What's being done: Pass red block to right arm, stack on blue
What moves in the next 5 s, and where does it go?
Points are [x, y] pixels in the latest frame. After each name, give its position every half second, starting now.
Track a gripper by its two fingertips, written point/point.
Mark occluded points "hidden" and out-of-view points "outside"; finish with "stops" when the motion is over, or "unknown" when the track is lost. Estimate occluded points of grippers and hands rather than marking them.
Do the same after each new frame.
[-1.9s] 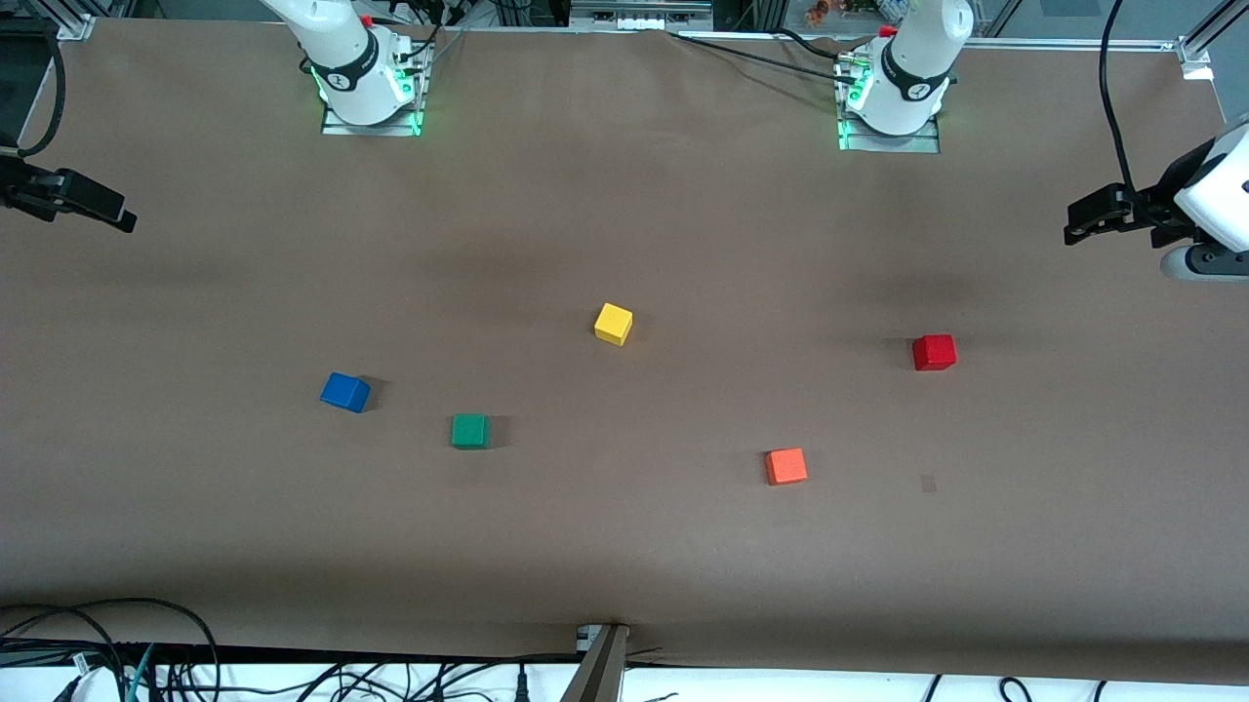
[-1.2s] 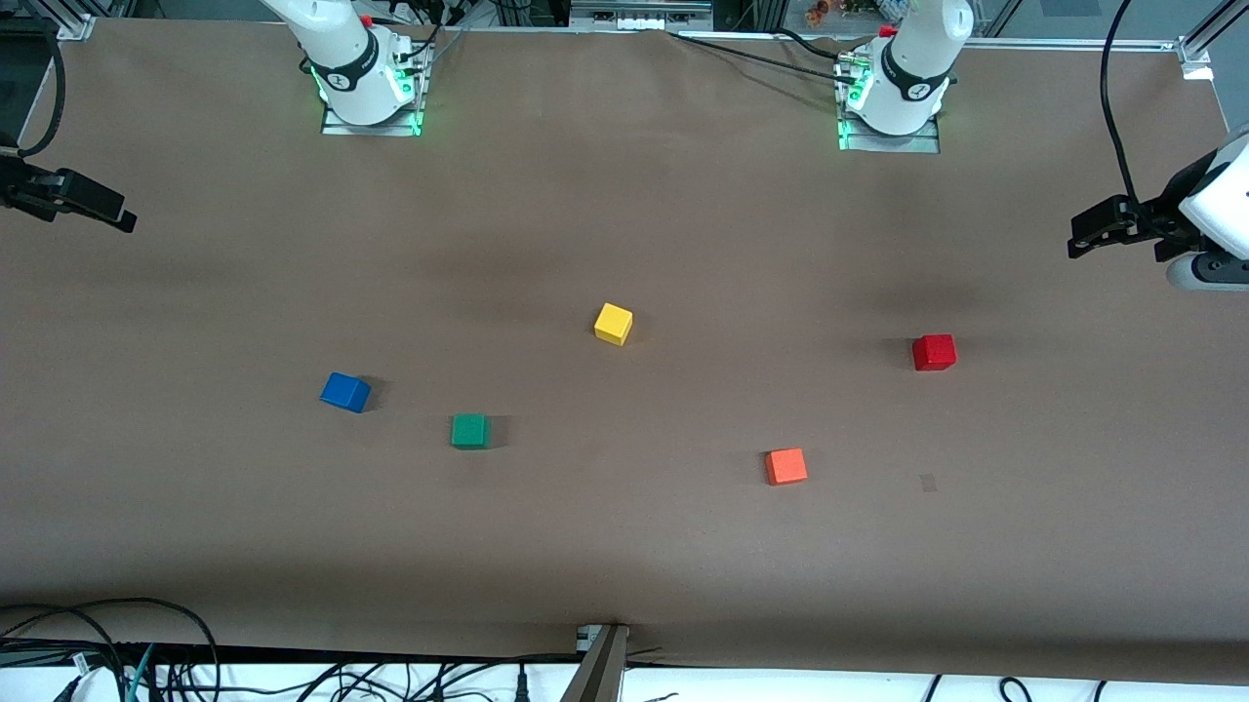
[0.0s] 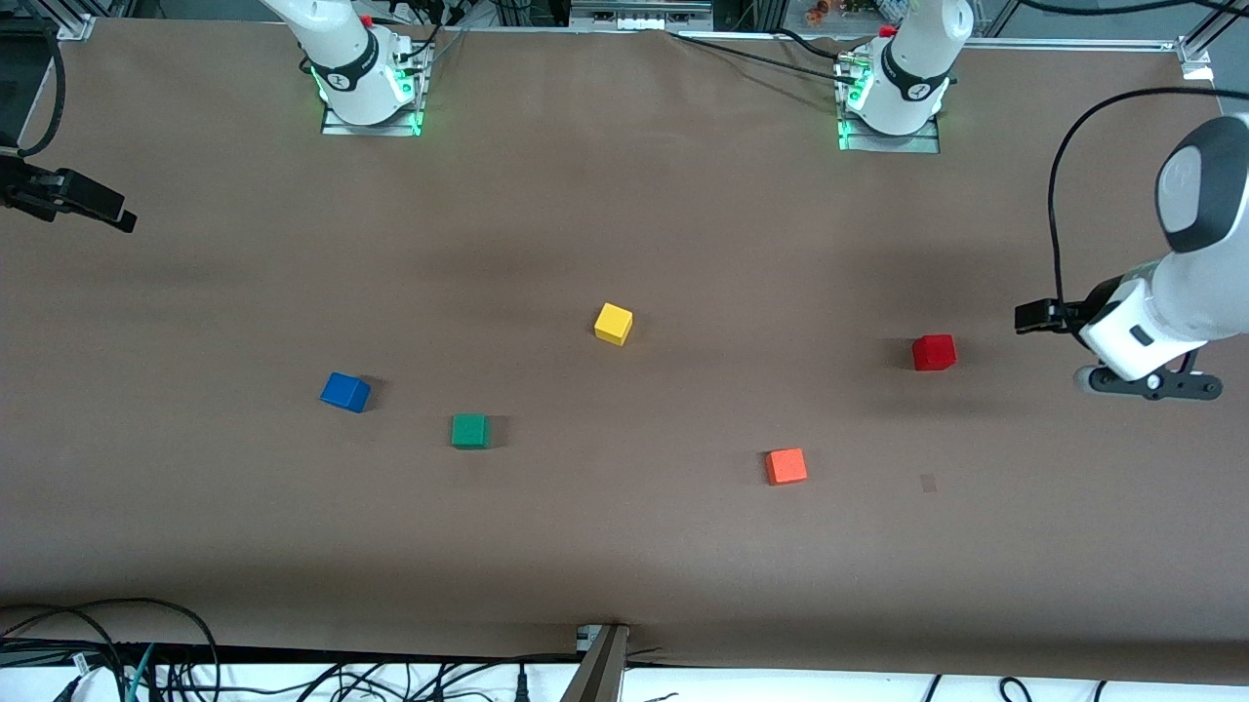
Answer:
red block: [935, 353] [935, 353] [935, 353] [935, 353] [932, 353] [921, 354] [908, 353] [893, 350] [853, 347] [768, 340] [682, 336]
robot's left gripper: [1020, 326]/[1091, 331] [991, 343]/[1056, 349] [943, 364]/[998, 368] [917, 353]/[965, 356] [922, 347]/[952, 349] [913, 350]/[947, 358] [895, 340]/[931, 353] [890, 340]/[925, 353] [846, 332]/[876, 351] [760, 323]/[774, 348] [686, 319]/[681, 354]
robot's right gripper: [57, 214]/[129, 225] [57, 214]/[129, 225] [57, 214]/[129, 225] [57, 214]/[130, 225] [57, 214]/[130, 225] [52, 213]/[125, 224] [56, 215]/[129, 226] [64, 208]/[136, 218] [172, 216]/[224, 217] [316, 259]/[342, 254] [446, 309]/[461, 322]

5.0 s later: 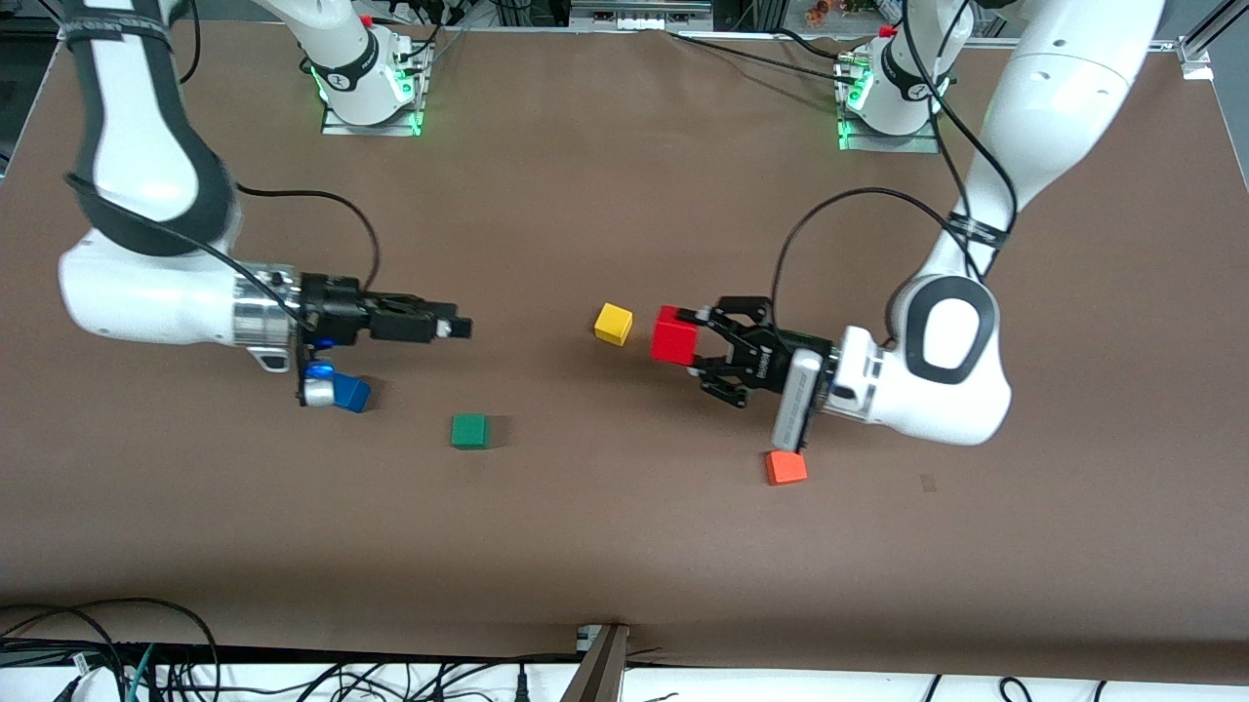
red block: [675, 335] [610, 304] [595, 304] [593, 313] [580, 321] [530, 341] [470, 357] [398, 371] [327, 384] [330, 385] [338, 384]
robot's left gripper: [678, 316]/[673, 352] [614, 282]/[604, 324] [596, 283]/[585, 324] [596, 289]/[585, 330] [624, 313]/[613, 382] [743, 375]/[739, 448] [917, 390]/[921, 460] [1119, 325]/[1158, 398] [1163, 247]/[1229, 305] [1131, 251]/[1203, 296] [1090, 251]/[1157, 294]
robot's right gripper: [454, 312]/[468, 326] [532, 325]/[533, 352] [591, 296]/[598, 321] [604, 299]/[609, 315] [598, 302]/[601, 315] [546, 324]/[557, 333] [446, 339]/[473, 342] [304, 365]/[338, 367] [301, 378]/[333, 380] [316, 380]/[347, 380] [302, 378]/[354, 379]

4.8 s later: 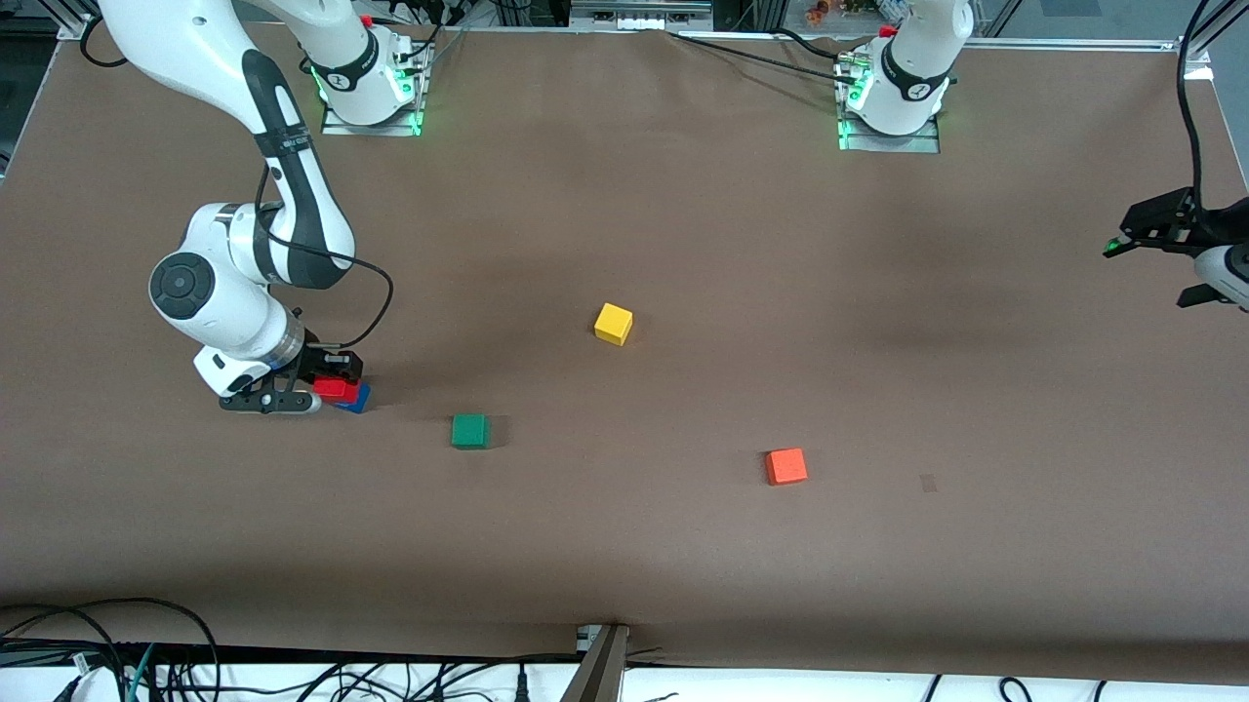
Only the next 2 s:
robot's left gripper: [1109, 251]/[1177, 296] [1034, 232]/[1108, 260] [1031, 227]/[1107, 233] [1026, 238]/[1104, 243] [1027, 240]/[1106, 246]
robot's right gripper: [312, 379]/[351, 380] [283, 386]/[338, 388] [192, 337]/[256, 338] [77, 249]/[157, 254] [42, 215]/[118, 227]

